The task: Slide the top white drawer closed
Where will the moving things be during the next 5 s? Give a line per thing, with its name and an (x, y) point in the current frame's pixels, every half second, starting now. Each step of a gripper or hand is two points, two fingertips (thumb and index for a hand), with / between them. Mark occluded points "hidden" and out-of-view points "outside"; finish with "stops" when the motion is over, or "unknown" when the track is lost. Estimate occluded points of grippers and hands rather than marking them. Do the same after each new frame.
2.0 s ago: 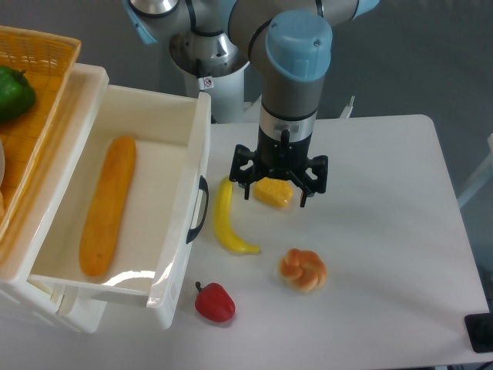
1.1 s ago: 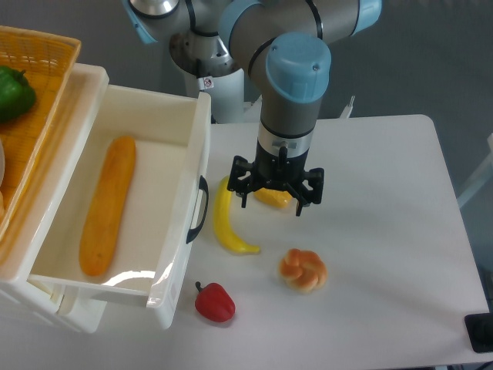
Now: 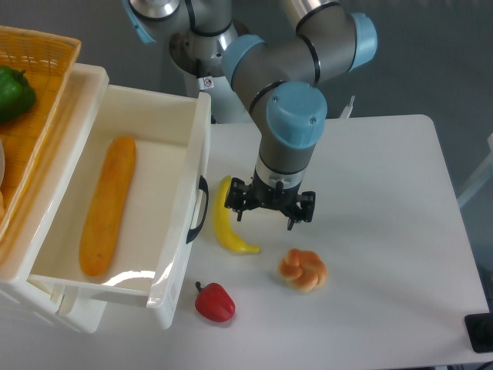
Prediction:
white drawer with black handle: (123, 200) (123, 200) (123, 200) (123, 200) (123, 200) (121, 200) (111, 199) (97, 198) (83, 196) (68, 192) (53, 189)
long orange baguette: (108, 206) (108, 206) (108, 206) (108, 206) (108, 206) (105, 205) (95, 203) (80, 201) (72, 200) hidden hidden
gripper: (287, 225)/(241, 217) (292, 230)/(247, 222) (285, 238)/(242, 230) (272, 244)/(230, 234) (265, 244)/(222, 234) (260, 244)/(218, 233) (249, 244)/(206, 231) (235, 245)/(192, 231) (214, 244)/(171, 228) (194, 242)/(153, 224) (175, 243)/(134, 222)

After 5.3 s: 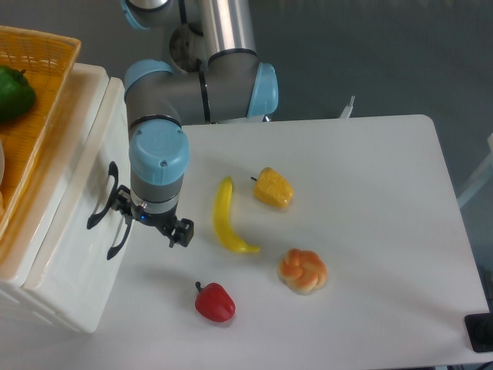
white drawer with black handle: (45, 187) (39, 185) (39, 185) (39, 185) (39, 185) (48, 187) (66, 191) (84, 196) (88, 197) stops
long orange baguette: hidden hidden hidden hidden hidden hidden hidden (68, 200) (68, 200) (69, 201) (93, 200)
human hand: outside outside outside outside (82, 264)/(85, 220) (94, 256)/(97, 212) (113, 241)/(118, 197) (133, 227)/(139, 183) (79, 224)/(98, 198) (44, 242)/(59, 220) (79, 213)/(103, 230)
gripper: (172, 242)/(132, 220) (165, 240)/(125, 218) (204, 247)/(162, 226) (280, 245)/(239, 223) (327, 231)/(286, 209) (326, 228)/(286, 206) (326, 229)/(285, 207) (325, 228)/(284, 205) (320, 226)/(280, 204) (314, 225)/(274, 203) (317, 223)/(277, 201)

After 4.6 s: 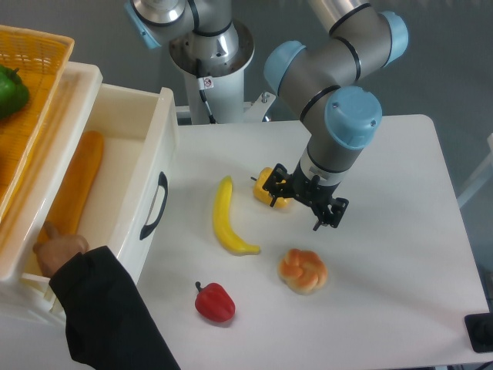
white drawer with black handle: (88, 197) (88, 197) (88, 197) (88, 197) (88, 197) (86, 196) (56, 189) (39, 185) stops
long orange baguette: (69, 201) (94, 200) (106, 203) (138, 205) (170, 208) (176, 223) (123, 203) (135, 201) (200, 274) (242, 260) (254, 255)
yellow banana: (228, 220) (228, 220) (228, 220) (228, 220) (228, 220) (228, 220) (228, 220) (228, 220) (228, 220) (243, 213) (247, 208)
red bell pepper: (215, 303) (215, 303) (215, 303) (215, 303) (215, 303) (215, 303) (215, 303) (215, 303) (227, 295) (280, 281) (287, 276)
knotted bread roll: (303, 271) (303, 271) (303, 271) (303, 271) (303, 271) (303, 271) (303, 271) (303, 271) (303, 271) (309, 266) (315, 262)
human hand: (36, 247)/(48, 224) (79, 212)/(105, 226) (85, 216)/(118, 216) (116, 250)/(153, 229) (147, 284)/(189, 243) (122, 271)/(139, 232) (80, 264)/(108, 238) (121, 271)/(145, 246) (190, 321)/(215, 310) (246, 306)/(265, 294) outside
gripper: (314, 225)/(275, 203) (318, 221)/(279, 200) (315, 219)/(276, 198) (316, 220)/(276, 199) (317, 221)/(278, 201) (321, 221)/(281, 201) stops

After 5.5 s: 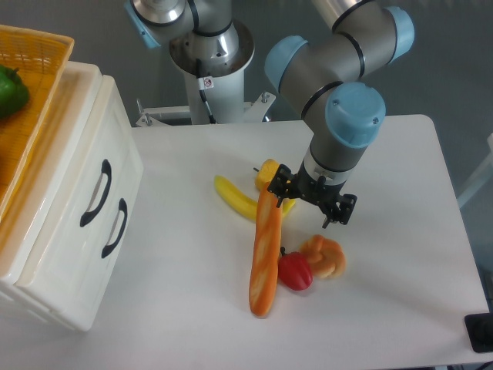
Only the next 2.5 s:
gripper: (324, 222)/(282, 203) (322, 229)/(278, 212) (319, 236)/(275, 218) (320, 236)/(276, 218) (322, 235)/(278, 217) (324, 235)/(279, 217)

